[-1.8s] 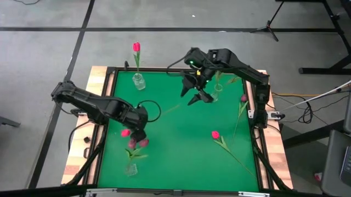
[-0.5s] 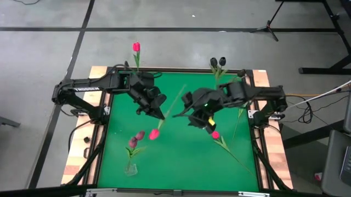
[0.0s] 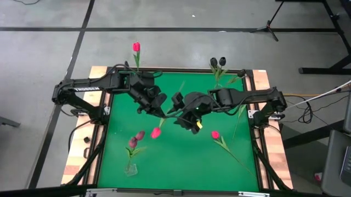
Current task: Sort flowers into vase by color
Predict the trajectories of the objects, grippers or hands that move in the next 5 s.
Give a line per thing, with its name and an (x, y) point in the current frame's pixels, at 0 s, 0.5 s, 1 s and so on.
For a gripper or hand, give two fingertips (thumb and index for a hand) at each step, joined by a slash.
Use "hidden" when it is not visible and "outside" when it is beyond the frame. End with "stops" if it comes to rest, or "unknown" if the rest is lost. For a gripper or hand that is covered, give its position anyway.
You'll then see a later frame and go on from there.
pink tulip: (168, 111) (168, 109) (170, 108) (170, 108) (170, 107) (169, 105) (164, 99) (153, 84) (143, 70) stops
robot's left gripper: (164, 118)/(164, 118) (165, 116)/(165, 116) (166, 115)/(166, 115) (166, 115)/(166, 115) (167, 113)/(167, 113) (162, 103)/(163, 103) (139, 80)/(139, 83) (129, 85)/(129, 89) (121, 77)/(121, 81) stops
robot's right gripper: (174, 123)/(168, 113) (172, 118)/(168, 110) (172, 115)/(169, 110) (171, 113)/(168, 109) (170, 109)/(170, 109) (170, 108)/(170, 108) (157, 92)/(157, 92) (140, 76)/(140, 76) (141, 63)/(141, 63) (140, 66)/(140, 66) (140, 67)/(140, 67)

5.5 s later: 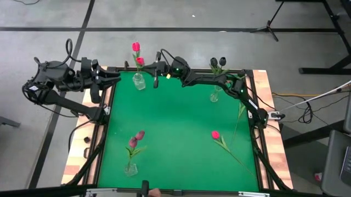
hand on the right: (149, 193)/(155, 189) (150, 191)/(157, 190) (150, 189)/(156, 187) (149, 187)/(153, 181) (149, 185)/(151, 179) outside outside outside outside outside outside
robot's left gripper: (121, 75)/(122, 79) (121, 75)/(122, 79) (121, 75)/(122, 79) (121, 77)/(122, 80) (122, 77)/(123, 81) (126, 82)/(128, 85) (125, 81)/(127, 84) (126, 84)/(128, 87) stops
robot's right gripper: (140, 67)/(140, 67) (140, 68)/(141, 67) (140, 68)/(142, 62) (138, 64)/(142, 55) (138, 56)/(142, 46) (145, 50)/(149, 38) (193, 75)/(197, 64) (212, 112)/(217, 102) (225, 134)/(232, 127) (229, 150)/(235, 142) (226, 150)/(233, 144)

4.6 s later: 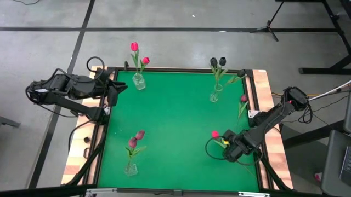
pink tulip: (230, 152) (230, 152) (230, 152) (230, 152) (230, 151) (224, 147) (209, 136) (188, 116) (167, 93) (149, 74) (146, 67)
robot's right gripper: (228, 151)/(235, 144) (226, 150)/(233, 143) (229, 154)/(235, 147) (231, 159)/(237, 151) (234, 157)/(236, 154) (230, 153)/(230, 153) (211, 140)/(211, 140) (176, 109)/(176, 109) (162, 81)/(162, 81) (144, 71)/(144, 71) (144, 62)/(144, 62)

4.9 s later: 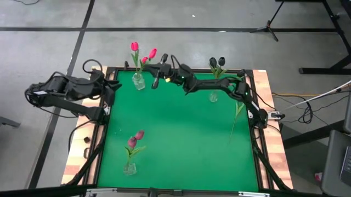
pink tulip: (141, 71) (141, 71) (141, 71) (141, 70) (143, 73) (148, 82) (160, 106) (162, 112) stops
pink tulip: (146, 67) (145, 66) (140, 67) (137, 71) (138, 76) (142, 81) (156, 109) (159, 116) stops
pink tulip: (136, 62) (136, 62) (136, 62) (136, 62) (137, 64) (139, 68) (152, 111) (156, 121) stops
clear glass vase: (139, 82) (139, 82) (139, 82) (139, 82) (139, 82) (140, 83) (142, 91) (143, 92) (143, 92) (143, 92) hidden
robot's left gripper: (119, 82)/(122, 85) (122, 84)/(125, 87) (122, 83)/(124, 86) (122, 83)/(124, 86) (122, 84)/(124, 86) (122, 85)/(125, 88) (123, 87)/(125, 90) (126, 89)/(128, 93) (140, 103)/(140, 107) (151, 99)/(151, 103) (153, 100)/(155, 104)
robot's right gripper: (143, 64)/(143, 64) (143, 65)/(143, 65) (138, 69)/(138, 69) (138, 71)/(140, 68) (143, 78)/(147, 72) (175, 98)/(177, 91) (182, 109)/(184, 102) (183, 103)/(184, 95) (209, 103)/(211, 93) (220, 103)/(222, 93) (223, 109)/(224, 99)

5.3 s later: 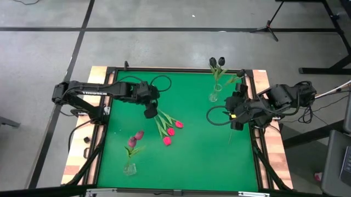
robot's left gripper: (155, 97)/(157, 104) (151, 89)/(156, 95) (141, 89)/(145, 95) (149, 94)/(146, 102) (148, 98)/(143, 104) (149, 92)/(144, 98) (155, 92)/(152, 98) (157, 89)/(155, 98) (162, 93)/(161, 103) (154, 99)/(149, 108) (149, 96)/(144, 104)

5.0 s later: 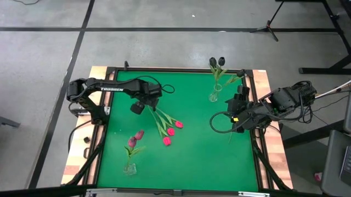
robot's left gripper: (149, 96)/(144, 104) (150, 95)/(143, 102) (150, 96)/(143, 103) (146, 95)/(139, 101) (147, 93)/(140, 99) (145, 96)/(139, 101) (143, 95)/(139, 99) (144, 99)/(141, 103) (143, 98)/(140, 103) (138, 97)/(141, 102) (134, 92)/(139, 95)

